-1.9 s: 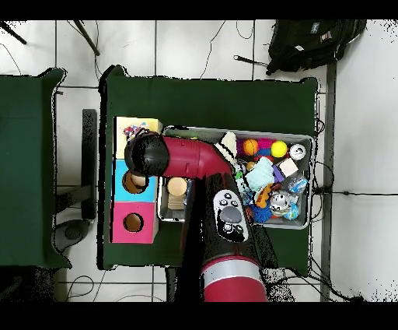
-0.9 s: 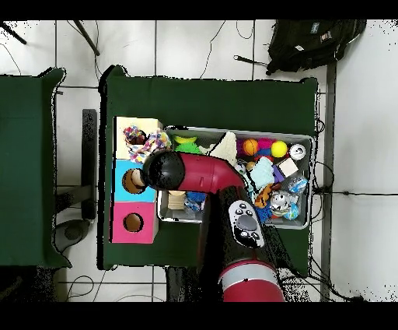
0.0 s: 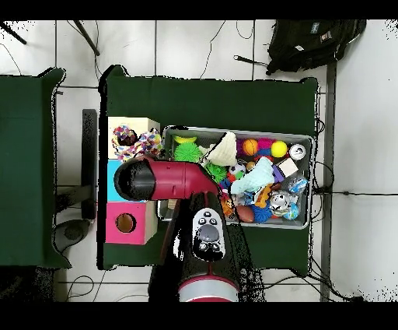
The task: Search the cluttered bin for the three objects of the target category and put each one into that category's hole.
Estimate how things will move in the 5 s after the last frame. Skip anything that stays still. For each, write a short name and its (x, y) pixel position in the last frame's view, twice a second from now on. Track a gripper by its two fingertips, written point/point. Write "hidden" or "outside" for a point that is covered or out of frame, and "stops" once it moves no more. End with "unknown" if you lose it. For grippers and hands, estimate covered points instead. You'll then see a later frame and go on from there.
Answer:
multicoloured polka-dot cloth: (139, 151) (141, 152) (147, 153) (147, 155) (146, 160) stops
gripper: (156, 161)/(156, 161) (159, 162)/(159, 162) (187, 156)/(187, 156) (220, 147)/(220, 147) (218, 138)/(218, 138) (211, 131)/(211, 131) (210, 125)/(210, 125) (212, 128)/(212, 128) (211, 126)/(211, 126) (208, 123)/(208, 123) (207, 122)/(207, 122)

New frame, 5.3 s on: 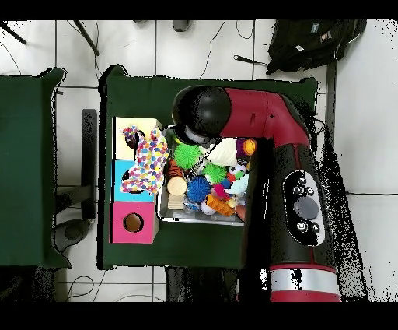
gripper: (206, 122)/(206, 122) (200, 118)/(200, 118) (194, 115)/(194, 115) (192, 112)/(192, 112) (182, 108)/(182, 108) (173, 112)/(173, 112) (169, 116)/(169, 116) (166, 124)/(166, 124) (163, 126)/(163, 126) (167, 132)/(167, 132) (171, 139)/(171, 139)

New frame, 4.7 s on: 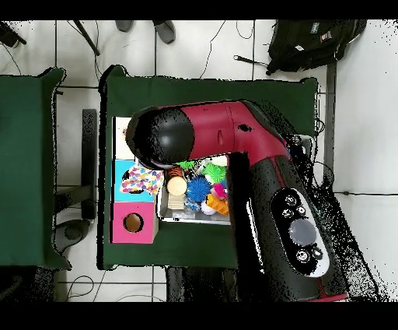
gripper: (169, 136)/(169, 136) (172, 139)/(172, 139) (171, 135)/(171, 135) (168, 131)/(171, 132) (161, 130)/(176, 132) (161, 131)/(176, 132) (161, 133)/(175, 134) (164, 132)/(178, 134) (167, 135)/(181, 137) (166, 142)/(179, 144) (163, 144)/(176, 146)

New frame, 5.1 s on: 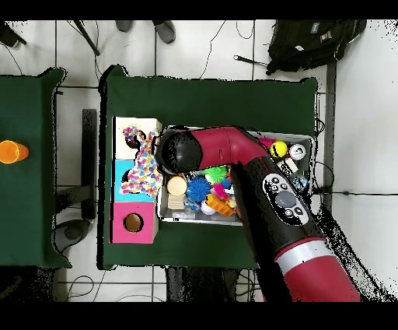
gripper: (162, 145)/(175, 146) (162, 146)/(162, 146) (158, 154)/(158, 154) (151, 152)/(151, 152) (129, 152)/(129, 152) (108, 150)/(121, 150) (113, 148)/(127, 148) (118, 149)/(132, 149) (120, 150)/(134, 151) (125, 162)/(139, 163) (138, 170)/(152, 171)

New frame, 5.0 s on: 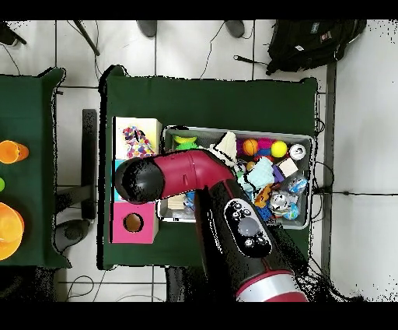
multicoloured polka-dot cloth: (139, 164) (139, 164) (138, 164) (132, 160) (130, 156) (130, 154) (131, 153) (131, 153) (130, 152) stops
gripper: (138, 170)/(152, 171) (149, 176)/(163, 177) (148, 184)/(160, 184) (145, 182)/(157, 182) (145, 176)/(157, 177) (145, 171)/(158, 172) (150, 173)/(158, 173) (150, 173)/(158, 173) (146, 171)/(158, 173) (145, 172)/(157, 174) (143, 173)/(156, 176)

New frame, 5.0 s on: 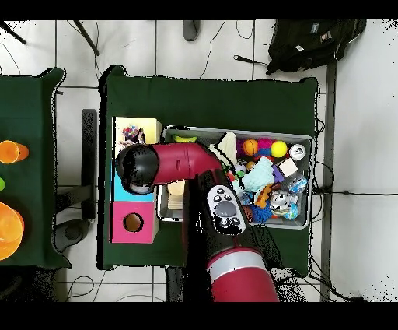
multicoloured polka-dot cloth: (131, 149) (131, 143) (132, 132) (129, 116) (133, 106) (142, 103) (150, 105) (149, 106) (142, 108) (143, 111) (154, 116)
gripper: (143, 173)/(156, 176) (139, 170)/(153, 173) (135, 159)/(150, 161) (128, 134)/(143, 137) (129, 113)/(144, 117) (142, 114)/(156, 118) (155, 115)/(169, 119) (151, 117)/(165, 121) (136, 129)/(150, 133) (136, 142)/(150, 146) (146, 144)/(160, 148)

